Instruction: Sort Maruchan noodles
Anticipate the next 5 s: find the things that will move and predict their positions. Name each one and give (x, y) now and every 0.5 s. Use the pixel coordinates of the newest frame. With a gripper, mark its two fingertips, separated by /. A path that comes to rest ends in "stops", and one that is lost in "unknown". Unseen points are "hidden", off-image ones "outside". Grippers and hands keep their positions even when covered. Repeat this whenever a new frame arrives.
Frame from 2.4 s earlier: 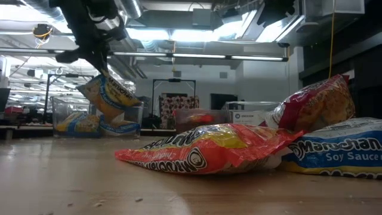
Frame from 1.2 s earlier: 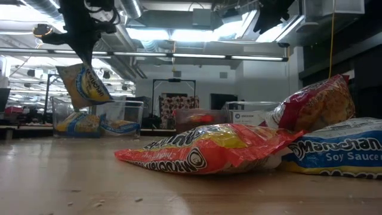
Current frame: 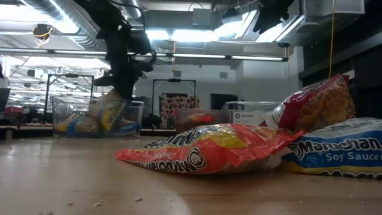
blue and yellow noodle packet: (109, 110) (121, 112) (127, 113) (125, 114) (125, 116) (123, 117) (120, 117) (122, 116) stops
blue and yellow noodle packet: (78, 124) (83, 125) (86, 125) stops
blue and yellow noodle packet: (119, 127) (124, 128) (127, 128) stops
clear plastic bin: (97, 118) (102, 118) (105, 118) stops
robot's left gripper: (130, 103)/(130, 103) (144, 100)/(145, 100) (132, 102)/(137, 101) (124, 106)/(129, 106) (130, 100)/(135, 99) (126, 99)/(129, 98) (106, 119)/(109, 119) (130, 100)/(133, 99) (129, 118)/(132, 117) (144, 92)/(147, 91) (164, 27)/(164, 23)
robot's right gripper: (253, 32)/(259, 34) (253, 32)/(259, 34) (253, 32)/(259, 34) (253, 32)/(259, 34) (253, 32)/(259, 34) (253, 32)/(259, 34) (253, 32)/(259, 34) (253, 32)/(259, 34) (253, 32)/(259, 34) (253, 32)/(259, 34) (265, 25)/(264, 37)

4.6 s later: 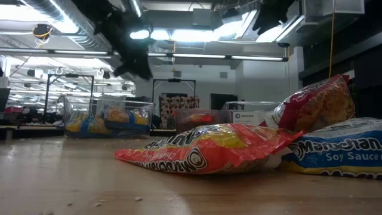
dark red noodle packet: (289, 129) (289, 129) (289, 129) (289, 129) (255, 126) (247, 125) (247, 125) (247, 125) (254, 126) (261, 126) (262, 124)
robot's left gripper: (150, 81)/(152, 79) (168, 16)/(168, 11) outside outside outside (156, 15)/(155, 9) (185, 63)/(179, 52) (191, 126)/(186, 115) (211, 136)/(208, 132) (220, 146)/(222, 147) (228, 148)/(230, 149)
robot's right gripper: (252, 30)/(257, 34) (270, 26)/(268, 40) (305, 77)/(295, 87) (323, 120)/(316, 118) (257, 130)/(256, 130) (223, 51)/(223, 54) outside outside outside stops

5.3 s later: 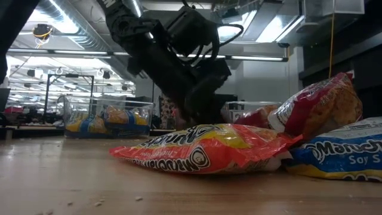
clear plastic bin: (201, 122) (201, 122) (201, 122) (201, 122) (201, 122) (201, 122) (194, 122) (186, 122) stops
orange noodle packet: hidden (199, 120) (199, 120) (199, 120) (199, 120) (199, 120) (192, 120) (183, 120) stops
clear bin with white label: (254, 121) (254, 121) (254, 121) (254, 121) (254, 121) (254, 121) (249, 118) (245, 116) (251, 121) stops
dark red noodle packet: (261, 122) (242, 100) (242, 60) (237, 79) (255, 91) (259, 101) (251, 108) (246, 113) (248, 118) (248, 119) (246, 123)
robot's left gripper: (232, 140)/(232, 140) (230, 82)/(230, 82) (237, 40)/(237, 40) (229, 67)/(229, 67) (247, 75)/(247, 74) (255, 91)/(255, 91) (241, 109)/(242, 109) (231, 118)/(234, 116) (230, 105)/(234, 104) (256, 79)/(259, 77) (245, 112)/(247, 112)

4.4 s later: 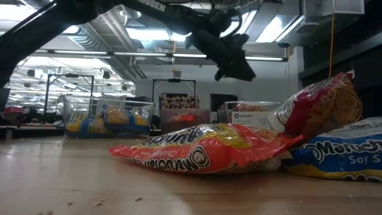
dark red noodle packet: (248, 118) (247, 122) (245, 125) (245, 125) (245, 125) (245, 125) (245, 125) hidden hidden hidden hidden
dark red noodle packet: (318, 110) (318, 110) (318, 110) (318, 110) (318, 110) (318, 110) (308, 113) (283, 122) (264, 130) stops
robot's left gripper: (252, 79)/(255, 76) (250, 107)/(251, 107) (247, 97)/(249, 97) (214, 36)/(215, 32) (221, 10)/(221, 2) (246, 19)/(254, 6) (247, 11)/outside (245, 16)/(254, 2) (227, 41)/(236, 34) (228, 80)/(237, 70) (240, 115)/(246, 104)
robot's right gripper: outside outside outside outside outside (353, 13)/(335, 32) (367, 98)/(341, 105) (286, 101)/(274, 103) (239, 74)/(239, 83) (278, 38)/(276, 53) (279, 37)/(281, 52)

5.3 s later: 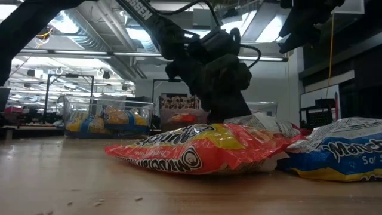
dark red noodle packet: (265, 131) (271, 130) (267, 100) (243, 63) (223, 69) (228, 85) (234, 88) (230, 94) (231, 99) (232, 105) (232, 108)
robot's left gripper: (248, 135)/(252, 122) (258, 131)/(259, 127) (261, 93)/(262, 93) (242, 43)/(242, 43) (220, 55)/(220, 55) (228, 70)/(229, 70) (235, 77)/(235, 77) (232, 81)/(232, 81) (235, 89)/(235, 90) (241, 93)/(242, 96) (244, 83)/(245, 83)
robot's right gripper: (280, 38)/(281, 53) (280, 38)/(281, 53) (283, 25)/(285, 43) (286, 14)/(291, 31) (282, 20)/(290, 35) (280, 26)/(291, 38) (282, 28)/(292, 40) stops

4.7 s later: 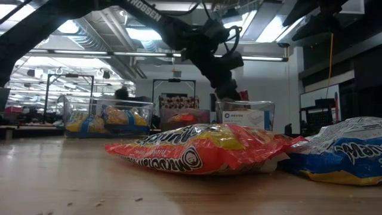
orange chicken noodle packet: (206, 149) (206, 149) (206, 149) (206, 149) (206, 149) (165, 149) (103, 149) stops
blue soy sauce noodle packet: (344, 152) (344, 152) (344, 152) (344, 152) (344, 151) (292, 145) (210, 136) (197, 135) stops
robot's left gripper: (238, 96)/(240, 99) (244, 80)/(245, 79) (220, 40)/(221, 38) outside outside outside outside outside (162, 83)/(167, 79) (153, 141)/(160, 137) (148, 151)/(156, 151)
robot's right gripper: (283, 27)/(291, 40) (280, 33)/(289, 42) (251, 63)/(257, 65) (270, 70)/(266, 85) outside (326, 147)/(317, 157) (197, 93)/(207, 108) (231, 15)/(233, 42) (270, 6)/(274, 26) (275, 11)/(278, 31) (275, 13)/(279, 31)

